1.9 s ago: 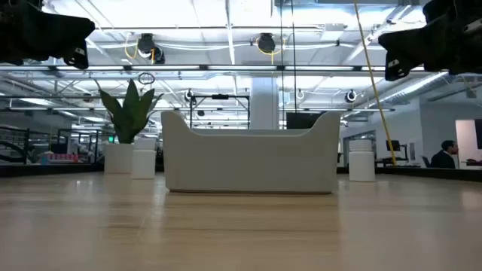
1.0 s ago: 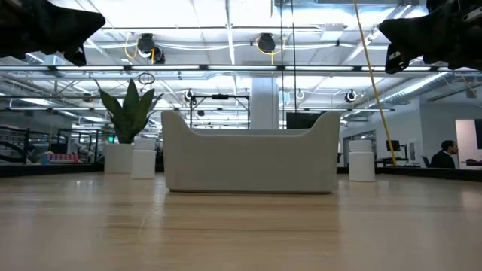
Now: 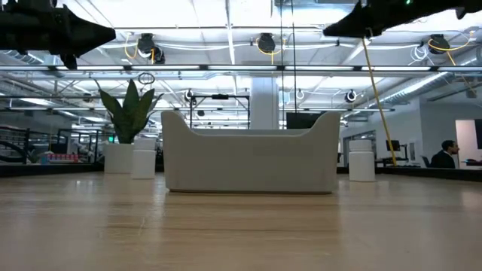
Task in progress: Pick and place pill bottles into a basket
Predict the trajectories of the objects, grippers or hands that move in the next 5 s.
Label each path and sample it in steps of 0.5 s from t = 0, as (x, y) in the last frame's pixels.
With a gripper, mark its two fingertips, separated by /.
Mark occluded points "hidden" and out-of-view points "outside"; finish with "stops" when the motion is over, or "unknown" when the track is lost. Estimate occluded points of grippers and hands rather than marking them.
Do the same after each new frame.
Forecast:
robot's left gripper: (116, 36)/(116, 34) (117, 41)/(117, 39) (117, 44)/(117, 42) stops
robot's right gripper: (322, 42)/(323, 43) (317, 63)/(323, 55) (316, 36)/(319, 39) (334, 67)/(337, 72) (343, 101)/(345, 105) (349, 105)/(351, 111) (357, 111)/(360, 117) (362, 130)/(365, 137) (363, 137)/(366, 142) (361, 138)/(364, 142) (360, 146)/(364, 151)

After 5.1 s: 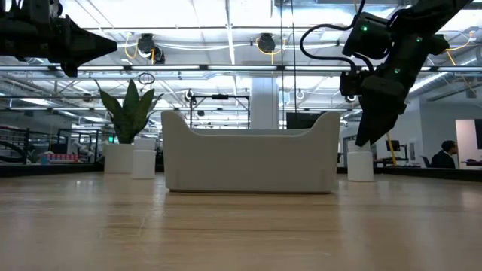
white pill bottle: (360, 160) (360, 160) (357, 160) hidden (299, 95) (282, 72) (285, 91) (288, 111) (289, 132) (285, 154) (282, 155)
robot's right gripper: (360, 146)/(364, 150) (360, 146)/(362, 149) (356, 144)/(358, 147) (334, 128)/(336, 132) (304, 77)/(305, 84) (291, 53)/(290, 63) (289, 75)/(289, 85) (295, 101)/(294, 109) (295, 114)/(294, 121) (292, 136)/(292, 142) (288, 134)/(287, 144)

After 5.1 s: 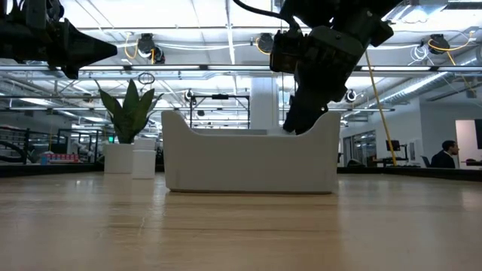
robot's right gripper: (288, 133)/(287, 144) (278, 62)/(276, 81) outside outside (460, 9)/(434, 57) (406, 25)/(384, 73) (438, 46)/(419, 74) outside/(474, 52) outside outside outside

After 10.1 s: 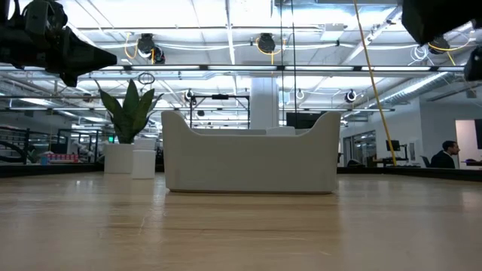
white pill bottle: hidden hidden hidden hidden hidden hidden hidden (354, 84) (308, 71) (300, 73) (307, 93)
robot's right gripper: outside outside outside outside outside outside outside/(469, 141) (344, 44)/(341, 56) (315, 62)/(314, 73) (299, 55)/(297, 67) (313, 70)/(311, 82)

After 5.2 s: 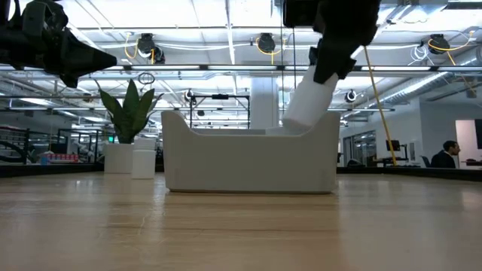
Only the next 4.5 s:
white pill bottle: (281, 155) (286, 155) (291, 156) (294, 155) (295, 154) (295, 153) (296, 155) stops
white pill bottle: (310, 101) (318, 114) (326, 128) (331, 138) (333, 145) (332, 151) (326, 152) (320, 154) stops
white plastic basket: (251, 154) (259, 154) (268, 153) (275, 152) (280, 149) (283, 147) (282, 149) (281, 152) stops
robot's right gripper: (318, 89)/(315, 100) (321, 108)/(318, 118) (327, 114)/(323, 124) (335, 119)/(331, 128) (343, 120)/(338, 129) (352, 145)/(345, 152) (339, 137)/(333, 146) (342, 133)/(334, 145) (295, 47)/(293, 62) (252, 37)/(255, 46)

